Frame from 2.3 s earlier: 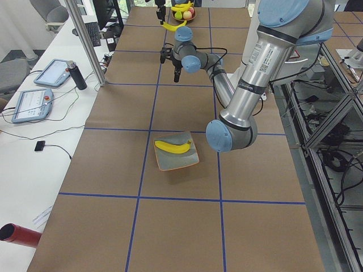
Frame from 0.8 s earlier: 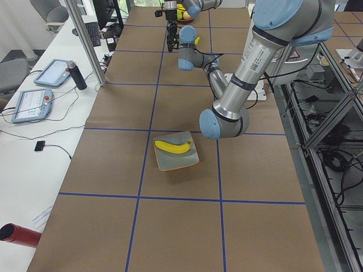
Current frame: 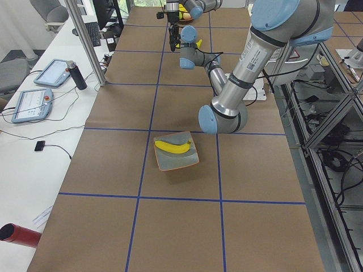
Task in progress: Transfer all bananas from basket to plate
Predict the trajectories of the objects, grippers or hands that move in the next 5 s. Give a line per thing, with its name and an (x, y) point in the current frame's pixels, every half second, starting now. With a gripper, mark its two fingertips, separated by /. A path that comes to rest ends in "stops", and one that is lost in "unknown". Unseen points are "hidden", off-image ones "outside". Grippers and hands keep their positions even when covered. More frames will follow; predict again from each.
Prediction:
bright yellow banana: (189, 46) (189, 46) (189, 46) (189, 46) (189, 46) (189, 47) (185, 56) (178, 69) (174, 87) (170, 109) (166, 130)
robot's left gripper: (187, 55)/(186, 40) (191, 56)/(190, 41) (193, 56)/(191, 42) (193, 57)/(192, 44) (193, 55)/(192, 47) (192, 54)/(191, 48) (192, 55)/(191, 50) (188, 69)/(187, 63) (181, 91)/(178, 86) (176, 108)/(173, 102) (175, 132)/(173, 125)
robot's right gripper: (175, 45)/(177, 44) (175, 45)/(177, 44) (175, 45)/(177, 44) (175, 45)/(177, 44) (176, 46)/(177, 45) (176, 47)/(178, 46) (175, 45)/(178, 43) (167, 36)/(172, 35) (161, 31)/(166, 30) stops

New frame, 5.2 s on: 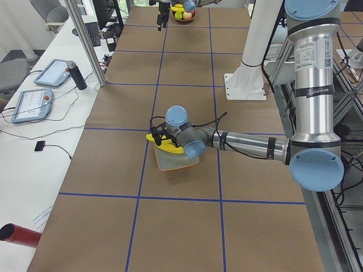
bright yellow banana: (164, 139) (166, 145) (168, 150) (172, 153) (174, 155) stops
robot's left gripper: (174, 141)/(172, 135) (173, 149)/(170, 143) (178, 155)/(175, 148) (183, 158)/(177, 142) (169, 148)/(163, 132) (151, 138)/(145, 122) (141, 129)/(136, 113) (143, 122)/(139, 107) (146, 114)/(145, 99) (146, 107)/(149, 95) (150, 104)/(153, 93)
robot's right gripper: (161, 32)/(165, 30) (161, 32)/(165, 29) (160, 31)/(165, 28) (160, 29)/(164, 27) (161, 25)/(164, 21) (167, 18)/(168, 13) (169, 9)/(170, 3) (173, 9)/(174, 2) (173, 10)/(174, 3) (174, 11)/(176, 4) (176, 12)/(177, 4)

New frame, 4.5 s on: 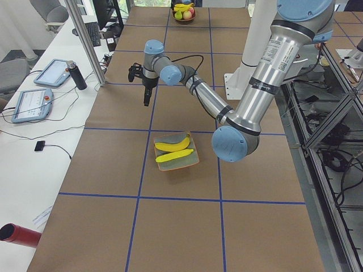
large yellow banana: (183, 6) (183, 6) (183, 6) (183, 6) (180, 4) (176, 1) (173, 6) (171, 14) (170, 22) (171, 30) (176, 38)
robot's left gripper: (146, 106)/(149, 95) (150, 104)/(153, 93) (151, 104)/(154, 93) (151, 104)/(154, 93) (152, 103)/(155, 92) (152, 103)/(155, 91) (155, 99)/(157, 87) (167, 86)/(167, 72) (173, 74)/(171, 59) (175, 63)/(170, 49) (177, 57)/(172, 42)
robot's right gripper: (174, 11)/(176, 4) (176, 12)/(177, 4) (176, 12)/(177, 5) (175, 13)/(176, 6) (175, 12)/(175, 9) (171, 8)/(171, 5) (160, 0)/outside (155, 10)/(157, 8) (157, 23)/(159, 21) (160, 36)/(163, 35) (163, 43)/(166, 42)

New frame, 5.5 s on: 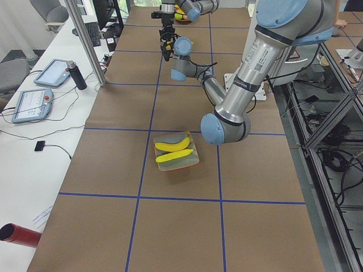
large yellow banana: (180, 46) (180, 47) (181, 48) (181, 48) (181, 48) (180, 50) (179, 55) (178, 60) (176, 74) (174, 91) (173, 111)
robot's left gripper: (180, 56)/(175, 42) (182, 55)/(177, 40) (186, 55)/(182, 41) (187, 54)/(184, 41) (187, 52)/(184, 41) (186, 51)/(184, 44) (186, 52)/(184, 46) (184, 59)/(182, 53) (179, 75)/(176, 69) (179, 97)/(176, 91) (182, 117)/(179, 110)
robot's right gripper: (166, 47)/(169, 46) (168, 50)/(171, 49) (168, 50)/(171, 49) (169, 50)/(172, 49) (169, 50)/(172, 49) (169, 50)/(172, 50) (168, 50)/(175, 48) (165, 47)/(173, 45) (162, 44)/(169, 43) stops

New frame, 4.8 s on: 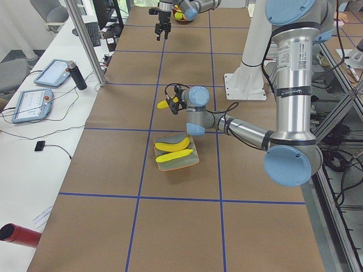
large yellow banana: (173, 101) (174, 124) (172, 135) (170, 140) (168, 143) (168, 146) (167, 148) stops
robot's left gripper: (182, 108)/(178, 102) (182, 129)/(178, 123) (180, 133)/(176, 127) (175, 139)/(171, 133) (174, 142)/(171, 136) (176, 144)/(172, 137) (182, 148)/(174, 134) (169, 140)/(159, 126) (147, 128)/(139, 112) (137, 120)/(132, 103) (138, 113)/(136, 97)
robot's right gripper: (159, 42)/(166, 41) (160, 43)/(167, 41) (160, 43)/(167, 41) (160, 43)/(167, 41) (160, 43)/(167, 42) (161, 44)/(167, 42) (161, 43)/(167, 42) (160, 41)/(166, 39) (159, 33)/(163, 29) (164, 19)/(165, 14) (170, 5)/outside

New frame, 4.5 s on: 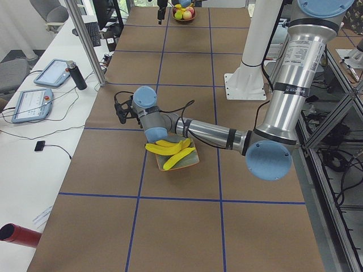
robot's left gripper: (136, 119)/(132, 103) (138, 113)/(136, 97) (142, 111)/(140, 95) (145, 109)/(143, 94) (145, 109)/(144, 94) (147, 110)/(145, 95) (147, 110)/(146, 95) stops
robot's right gripper: (164, 18)/(165, 13) (170, 4)/outside (180, 1)/outside (185, 3)/outside (180, 3)/outside (177, 4)/outside (177, 6)/outside (177, 9)/(177, 1) (179, 11)/(178, 3) stops

